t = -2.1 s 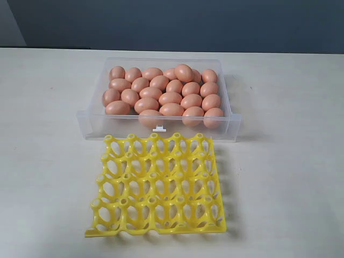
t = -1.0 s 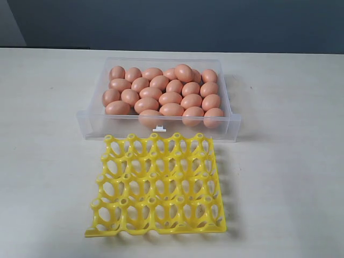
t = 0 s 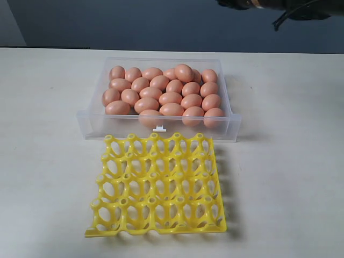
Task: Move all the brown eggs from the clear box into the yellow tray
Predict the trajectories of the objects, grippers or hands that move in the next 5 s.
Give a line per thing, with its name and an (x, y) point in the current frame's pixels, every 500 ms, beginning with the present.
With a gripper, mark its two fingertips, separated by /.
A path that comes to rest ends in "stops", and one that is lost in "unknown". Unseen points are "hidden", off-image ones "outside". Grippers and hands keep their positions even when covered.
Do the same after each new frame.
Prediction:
brown egg: (184, 73) (184, 73) (184, 73) (184, 73) (184, 73) (184, 73) (184, 73) (184, 74) (181, 74) (179, 81) (184, 101)
robot's right gripper: outside (294, 41)/(306, 37) (206, 71)/(228, 69) (170, 55)/(193, 51) (169, 67)/(190, 63) (171, 68)/(192, 62) (176, 75)/(192, 69) (175, 78)/(191, 73) (174, 78)/(190, 73) (159, 92)/(172, 83) (170, 108)/(179, 90)

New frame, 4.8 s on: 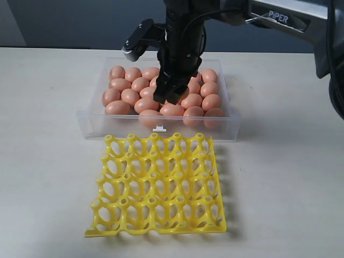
brown egg: (180, 92) (191, 111) (199, 125) (173, 147) (106, 126) (55, 85) (80, 42) (96, 16) hidden hidden (118, 141)
robot's right gripper: (171, 102)/(181, 85) (187, 118)/(195, 97) (199, 138)/(206, 117) (187, 153)/(195, 132) (86, 129)/(104, 113) (51, 118)/(68, 98) (82, 118)/(99, 98) outside (213, 40)/(236, 40) (151, 79)/(171, 69) (109, 151)/(125, 136)

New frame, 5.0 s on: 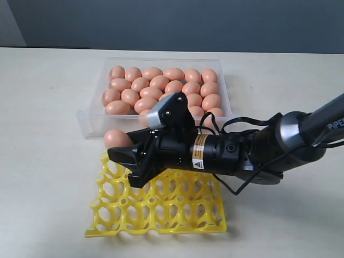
brown egg: (118, 141) (125, 135) (122, 128) (120, 130) (118, 131) (119, 133) (119, 137) (118, 141) (117, 145) stops
robot's right gripper: (109, 151)/(125, 136) (115, 143)/(133, 132) (113, 137)/(131, 127) (110, 147)/(128, 136) (110, 141)/(130, 130) (111, 142)/(130, 132) (108, 144)/(132, 132) (135, 124)/(140, 122) (140, 133)/(141, 133) (134, 141)/(134, 141) (128, 136)/(128, 136)

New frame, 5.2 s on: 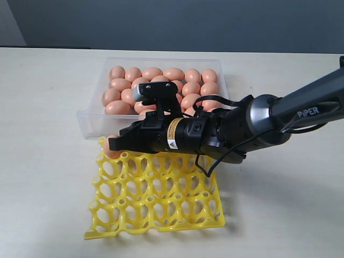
brown egg: (170, 99) (170, 99) (170, 99) (170, 99) (168, 101) (161, 94) (140, 76) (129, 78) (132, 118) (131, 141) (126, 124)
robot's right gripper: (122, 133)/(123, 133) (155, 87)/(157, 86) (153, 78)/(167, 72) (157, 103)/(175, 91) (160, 113)/(178, 100) (160, 110)/(176, 99) (131, 82)/(152, 77) (115, 81)/(137, 78) (121, 128)/(141, 127) (121, 153)/(140, 151) (114, 133)/(134, 135)

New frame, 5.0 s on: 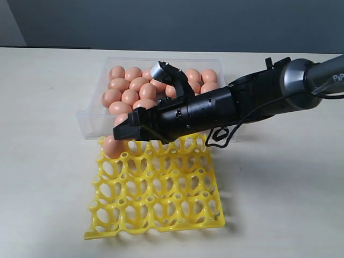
brown egg: (126, 124) (128, 129) (130, 132) (131, 132) (126, 139) (121, 147) (121, 147) (121, 147) (121, 147) (121, 147) (119, 155)
robot's right gripper: (114, 133)/(134, 135) (116, 139)/(136, 141) (119, 141)/(139, 143) (119, 141)/(139, 143) (118, 144)/(138, 147) (118, 139)/(138, 140) (122, 134)/(143, 134) (115, 124)/(135, 127) (105, 125)/(119, 127) (108, 130)/(108, 130) (117, 132)/(117, 132)

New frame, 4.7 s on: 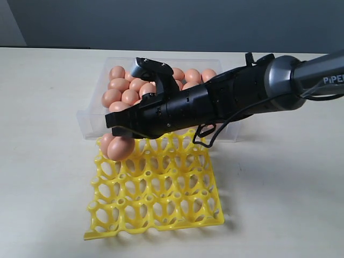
brown egg: (121, 147) (119, 159) (109, 167) stops
brown egg: (147, 92) (147, 92) (147, 92) (147, 92) (147, 92) (148, 93) (148, 89) (147, 83) (147, 77) hidden (139, 127)
robot's right gripper: (113, 130)/(113, 130) (120, 135)/(120, 135) (122, 137)/(122, 137) (138, 90)/(138, 90) (131, 60)/(153, 61) (139, 84)/(160, 84) (141, 91)/(159, 91) (141, 93)/(157, 94) (138, 72)/(155, 72) (161, 88)/(183, 84) (127, 131)/(150, 124)

